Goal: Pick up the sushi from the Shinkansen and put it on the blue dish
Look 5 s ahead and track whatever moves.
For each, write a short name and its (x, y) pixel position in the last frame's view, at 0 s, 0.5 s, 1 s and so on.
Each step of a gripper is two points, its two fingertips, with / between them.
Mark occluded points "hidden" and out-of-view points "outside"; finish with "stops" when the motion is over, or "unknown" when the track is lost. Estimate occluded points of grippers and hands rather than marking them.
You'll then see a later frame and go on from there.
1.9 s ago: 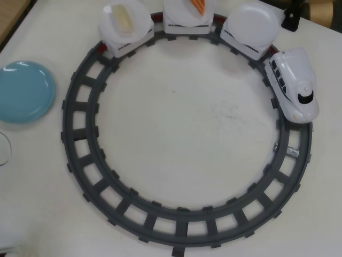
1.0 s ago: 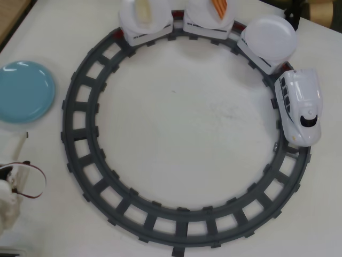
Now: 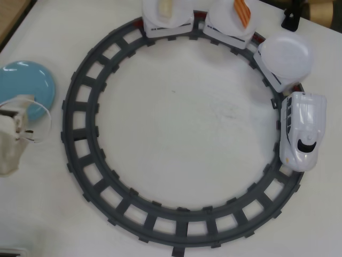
orange salmon sushi: (242, 13) (252, 18) (263, 25) (273, 32) (282, 41) (290, 50) (297, 60) (303, 71) (308, 83) (312, 95) (314, 108)
pale cream sushi: (166, 6) (177, 6) (189, 6) (201, 7) (214, 8) (226, 10) (237, 14) (247, 18) (258, 24) (268, 31) (277, 39)
white toy Shinkansen locomotive: (303, 131) (301, 143) (298, 154) (294, 164) (288, 176) (282, 186) (273, 195) (263, 204) (252, 211) (240, 217) (226, 222)
white train car with plate: (285, 60) (292, 71) (297, 81) (301, 92) (305, 104) (308, 115) (307, 127) (306, 139) (303, 151) (298, 163) (293, 175)
white train car with plate: (231, 20) (242, 25) (252, 31) (262, 38) (271, 46) (279, 54) (287, 64) (294, 74) (299, 85) (303, 96) (306, 107)
white train car with plate: (168, 12) (180, 11) (191, 11) (202, 12) (214, 14) (225, 17) (236, 22) (246, 27) (256, 34) (266, 41) (275, 49)
white robot gripper: (32, 99)/(32, 132) (33, 99)/(29, 133) (66, 111)/(61, 141) (95, 125)/(89, 151) (110, 146)/(105, 170) (125, 168)/(122, 191) (137, 184)/(138, 209) (150, 193)/(153, 220) (153, 196)/(156, 223) (154, 196)/(157, 223) (166, 188)/(170, 216)

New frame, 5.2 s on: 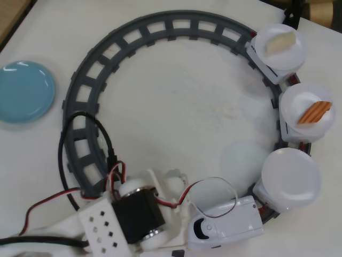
orange salmon sushi: (315, 113) (315, 126) (313, 139) (309, 152) (304, 165) (297, 178) (288, 188) (279, 199) (267, 209) (255, 217) (242, 224)
pale cream sushi: (281, 43) (289, 53) (296, 63) (301, 74) (305, 86) (309, 99) (310, 111) (310, 124) (309, 137) (306, 150) (302, 161)
white toy Shinkansen locomotive: (220, 224) (205, 226) (189, 226) (173, 225) (158, 221) (144, 216) (132, 210) (120, 203) (110, 195) (102, 186) (95, 176)
white train car with plate: (290, 179) (281, 189) (271, 198) (261, 206) (249, 213) (237, 219) (222, 222) (208, 225) (193, 226) (178, 225) (163, 222)
white train car with plate: (307, 112) (308, 124) (307, 136) (303, 149) (299, 161) (293, 173) (285, 183) (277, 193) (267, 202) (256, 210) (243, 216)
white train car with plate: (278, 52) (286, 63) (293, 73) (298, 83) (302, 94) (305, 106) (307, 117) (307, 130) (306, 143) (302, 154) (297, 166)
white robot gripper: (176, 183)/(182, 210) (196, 173)/(204, 200) (196, 173)/(204, 200) (203, 188)/(209, 214) (208, 198)/(213, 224) (210, 199)/(213, 226) (212, 203)/(206, 229) (215, 207)/(201, 232) (217, 209)/(203, 234) (220, 212)/(206, 236) (225, 212)/(210, 236)

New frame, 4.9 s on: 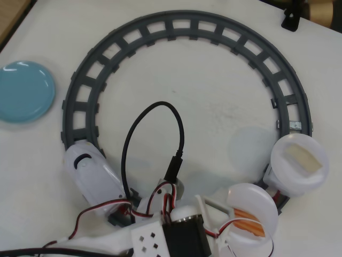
orange salmon sushi: (244, 223) (231, 228) (217, 230) (208, 231) (203, 228) (188, 210) (126, 139) (45, 96) (22, 85) (19, 87) (17, 91)
pale cream sushi: (303, 159) (298, 171) (290, 183) (282, 191) (273, 199) (263, 206) (251, 213) (237, 219) (222, 223) (207, 224) (191, 224)
white toy Shinkansen locomotive: (96, 178) (90, 168) (85, 156) (82, 145) (80, 135) (78, 124) (77, 112) (77, 99) (80, 88) (85, 78) (90, 68)
white train car with plate: (166, 223) (151, 218) (138, 213) (127, 207) (118, 201) (108, 193) (99, 183) (89, 170) (83, 158) (79, 146) (76, 133)
white train car with plate: (246, 215) (233, 220) (219, 223) (206, 225) (193, 226) (180, 225) (165, 223) (151, 218) (137, 213) (126, 204) (114, 196)
white train car with plate: (298, 164) (292, 176) (284, 185) (277, 194) (269, 201) (259, 208) (245, 215) (231, 220) (217, 224) (202, 224) (187, 224)
white robot gripper: (223, 211)/(209, 236) (229, 216)/(216, 239) (225, 218)/(213, 240) (216, 223)/(209, 239) (210, 221)/(205, 236) (196, 203)/(190, 218) (135, 133)/(129, 147) (53, 89)/(51, 103) (29, 77)/(30, 91) (26, 79)/(26, 93) (23, 83)/(24, 98)

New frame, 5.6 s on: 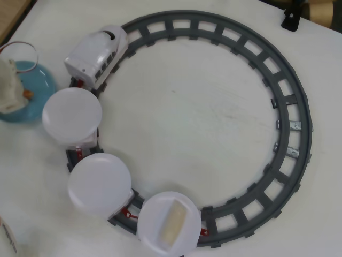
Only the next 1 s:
pale cream sushi: (172, 224) (158, 220) (144, 215)
white toy Shinkansen locomotive: (97, 57) (105, 49) (114, 42)
white train car with plate: (73, 117) (74, 105) (76, 92)
white train car with plate: (100, 185) (92, 173) (84, 161)
white train car with plate: (169, 224) (155, 219) (141, 214)

